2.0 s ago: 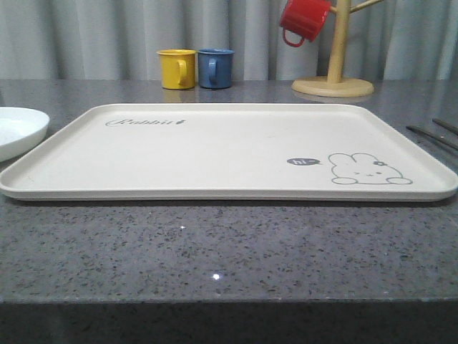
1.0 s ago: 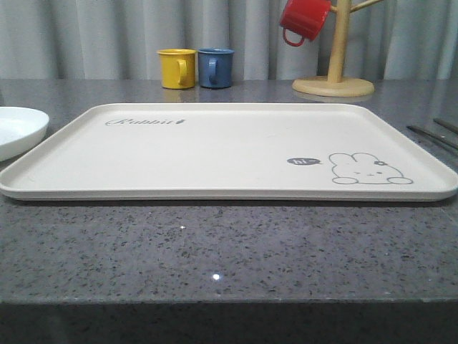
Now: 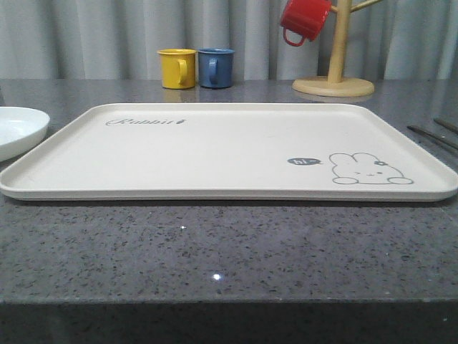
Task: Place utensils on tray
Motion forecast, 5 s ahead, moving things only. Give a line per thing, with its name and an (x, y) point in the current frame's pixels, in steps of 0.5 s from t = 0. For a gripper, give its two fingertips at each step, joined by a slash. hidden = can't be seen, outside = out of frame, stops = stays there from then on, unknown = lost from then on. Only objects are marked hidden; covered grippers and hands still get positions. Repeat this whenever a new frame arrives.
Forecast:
white plate: (20, 132) (20, 132) (20, 132) (21, 132) (23, 132) (34, 65) (92, 82) (133, 135) (143, 148) stops
robot's left gripper: outside outside outside outside outside outside (33, 56)/(34, 56) (89, 118)/(92, 117) (72, 61)/(95, 57) outside outside

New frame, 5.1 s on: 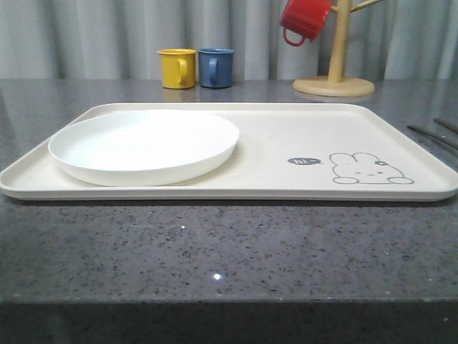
metal fork: (434, 137) (434, 137) (434, 137) (433, 134) (432, 118) (369, 114) (312, 137) (282, 152) stops
robot's right gripper: outside outside outside outside outside (363, 89)/(370, 89) (291, 133)/(298, 134) (273, 123)/(298, 129) (453, 68)/outside outside outside

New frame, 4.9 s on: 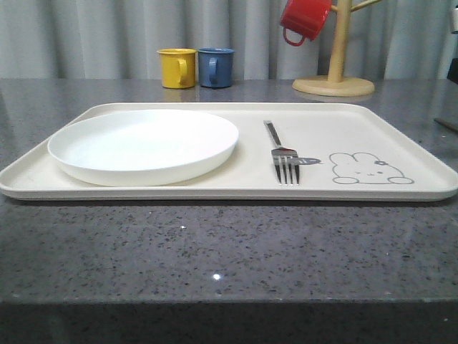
pair of metal chopsticks: (447, 126) (447, 125) (386, 106) (341, 139) (324, 151) stops
metal spoon: hidden hidden hidden hidden hidden hidden hidden hidden hidden (406, 113) (376, 146)
robot's right gripper: outside outside (398, 102)/(412, 105) (334, 147)/(348, 151) (337, 121)/(364, 127) outside outside outside outside (382, 99)/(388, 101) (362, 132)/(379, 137)

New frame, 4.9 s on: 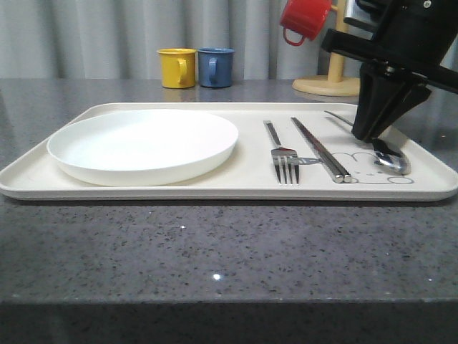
robot's right gripper: (366, 132)/(375, 135) (364, 91)/(390, 97) (421, 3)/(450, 4) outside outside outside stops

